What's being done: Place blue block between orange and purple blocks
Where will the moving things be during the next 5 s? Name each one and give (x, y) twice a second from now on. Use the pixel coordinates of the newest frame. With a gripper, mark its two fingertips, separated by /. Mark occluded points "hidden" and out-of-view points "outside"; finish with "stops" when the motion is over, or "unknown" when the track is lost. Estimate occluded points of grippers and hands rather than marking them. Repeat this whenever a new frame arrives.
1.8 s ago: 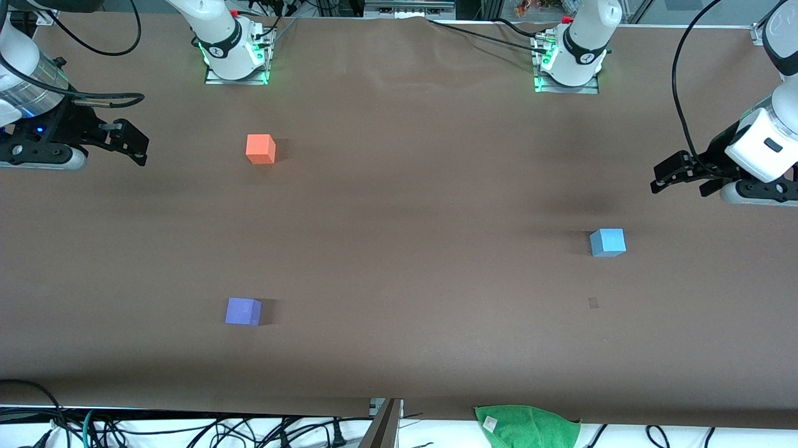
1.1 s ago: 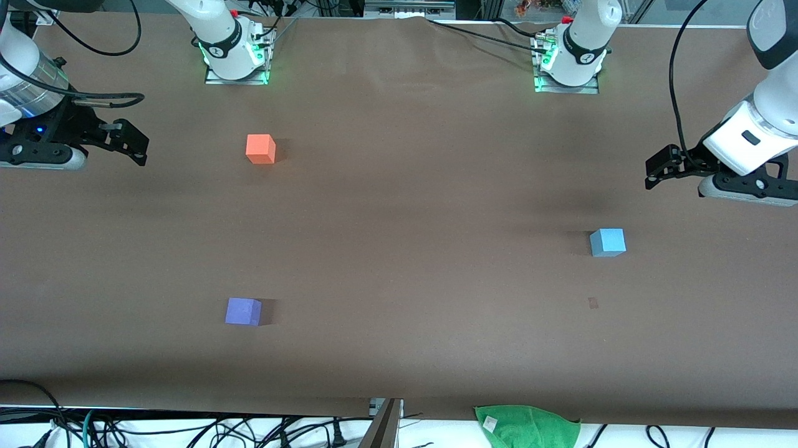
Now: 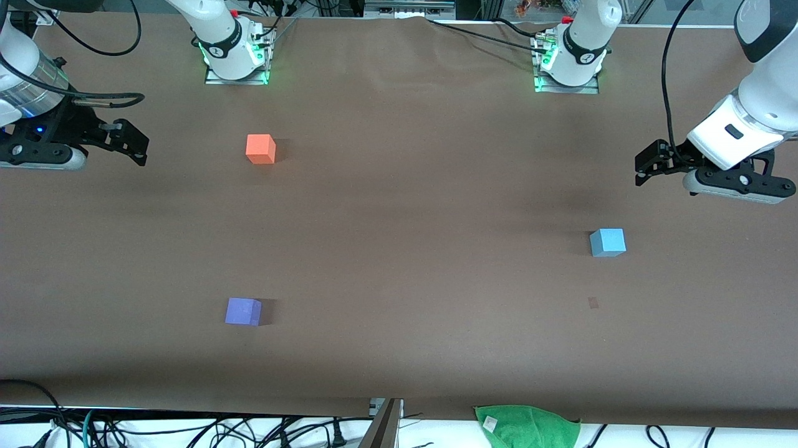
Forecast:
robot's left gripper: (639, 181)/(689, 189) (655, 184)/(704, 190) (668, 188)/(715, 190) (651, 227)/(690, 227) (608, 239)/(642, 241) (592, 236)/(624, 238) (597, 244)/(617, 245) (597, 243)/(619, 246) (484, 209)/(507, 211) (392, 206)/(412, 209) (383, 222)/(411, 224)

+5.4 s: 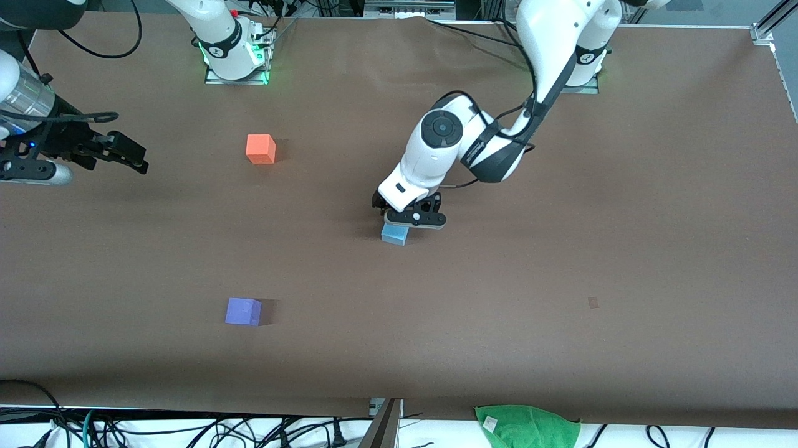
light blue block: (395, 229) (395, 229) (395, 229) (395, 229) (395, 229) (395, 229) (395, 229) (351, 228) (304, 227) (258, 225) (256, 225)
robot's left gripper: (384, 211)/(418, 214) (423, 216)/(462, 216) (530, 252)/(573, 254) (587, 231)/(635, 240) (642, 177)/(694, 185) (674, 142)/(726, 147) (671, 148)/(722, 150) (666, 146)/(715, 148) (672, 150)/(719, 150) stops
robot's right gripper: (97, 167)/(145, 170) (124, 185)/(168, 188) (189, 190)/(232, 189) (328, 204)/(364, 210) (367, 222)/(401, 229) (381, 220)/(410, 225) (375, 229)/(393, 233) (282, 231)/(303, 232) (234, 216)/(253, 216) (244, 218)/(262, 218) (228, 224)/(260, 225)

